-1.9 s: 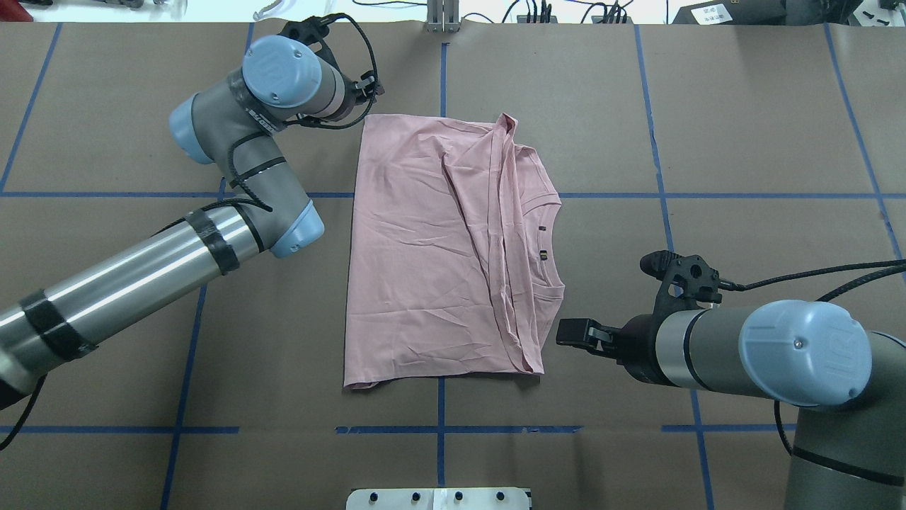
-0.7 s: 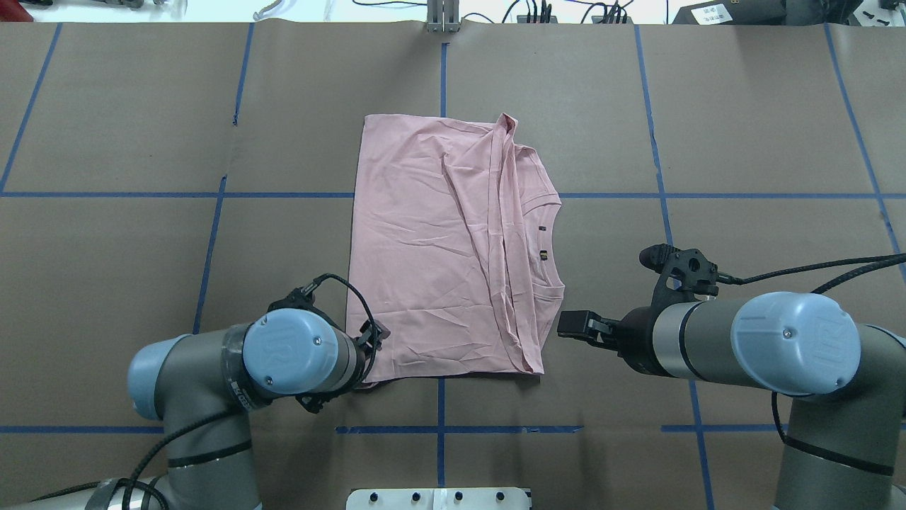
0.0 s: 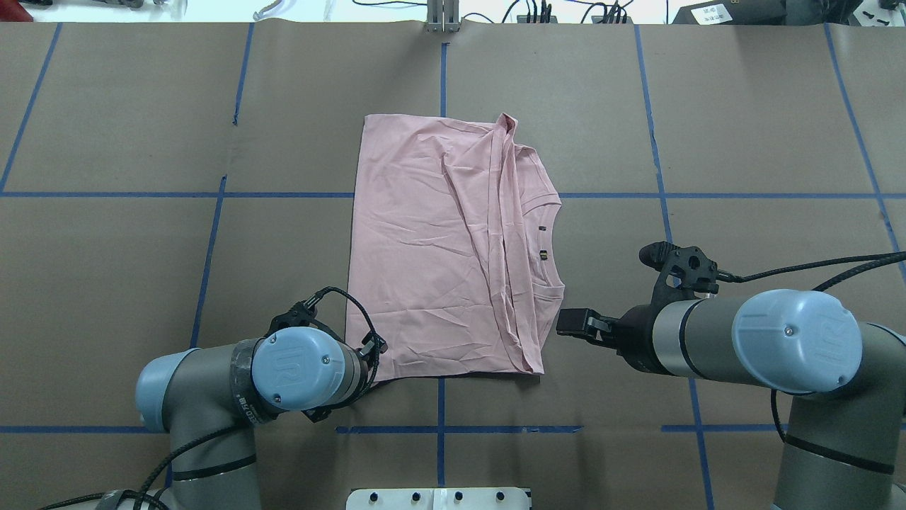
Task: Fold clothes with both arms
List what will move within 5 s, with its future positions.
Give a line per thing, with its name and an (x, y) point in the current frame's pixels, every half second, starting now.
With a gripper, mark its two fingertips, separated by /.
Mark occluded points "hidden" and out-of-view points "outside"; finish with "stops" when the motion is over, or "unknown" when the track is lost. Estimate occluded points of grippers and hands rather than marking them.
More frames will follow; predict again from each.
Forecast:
robot's left gripper: (344, 394)/(375, 360) (359, 375)/(363, 371) (364, 370)/(365, 369) stops
robot's right gripper: (562, 328)/(616, 346) (562, 328)/(616, 347) (548, 334)/(599, 357) (515, 345)/(565, 369) (505, 346)/(553, 369) (498, 345)/(546, 368) (496, 343)/(544, 365) (498, 343)/(540, 363) (506, 346)/(532, 358) (516, 346)/(519, 348) (509, 340)/(512, 342)

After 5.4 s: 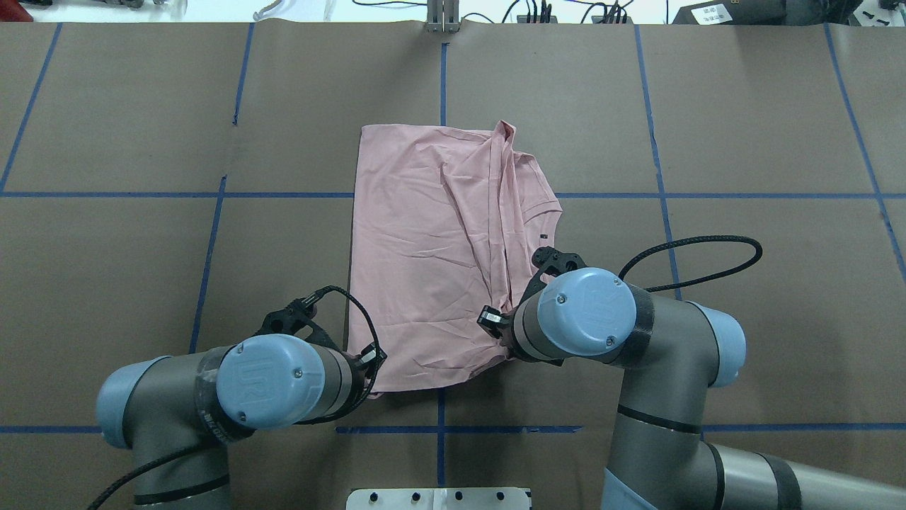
pink shirt: (446, 255) (441, 259) (436, 264) (435, 256) (434, 239) (447, 210) (453, 200) stops
robot's left gripper: (359, 394)/(360, 393) (349, 437)/(350, 436) (346, 347)/(347, 346) (347, 275)/(348, 274) (343, 227)/(344, 226) (319, 154)/(337, 135) (278, 126)/(317, 92) (249, 111)/(292, 80) (121, 67)/(172, 47) outside/(18, 57) outside
robot's right gripper: (503, 348)/(506, 349) (502, 386)/(505, 387) (501, 333)/(504, 334) (488, 255)/(491, 257) (479, 204)/(481, 205) (488, 140)/(490, 143) (498, 79)/(527, 104) (550, 41)/(594, 65) (709, 41)/(759, 50) (875, 100)/outside outside

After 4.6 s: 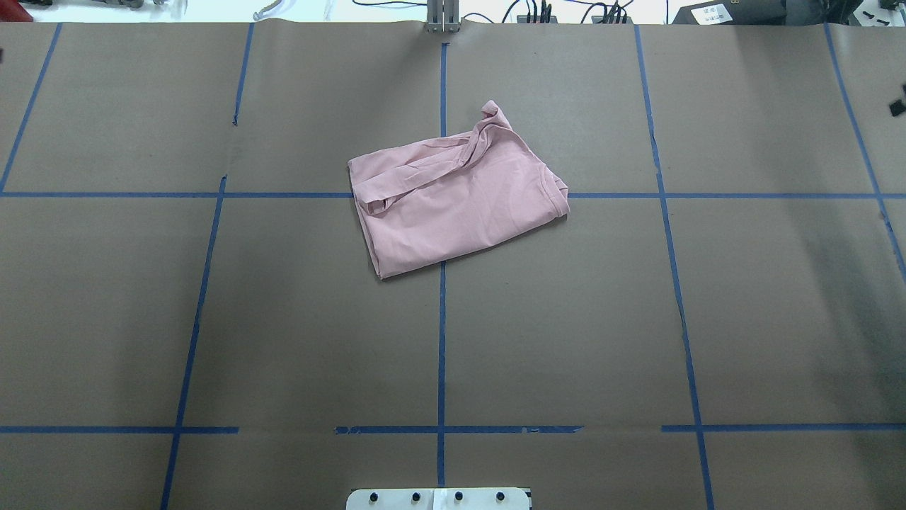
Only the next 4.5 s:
robot's right gripper: (895, 114)/outside outside outside outside outside outside outside outside stops

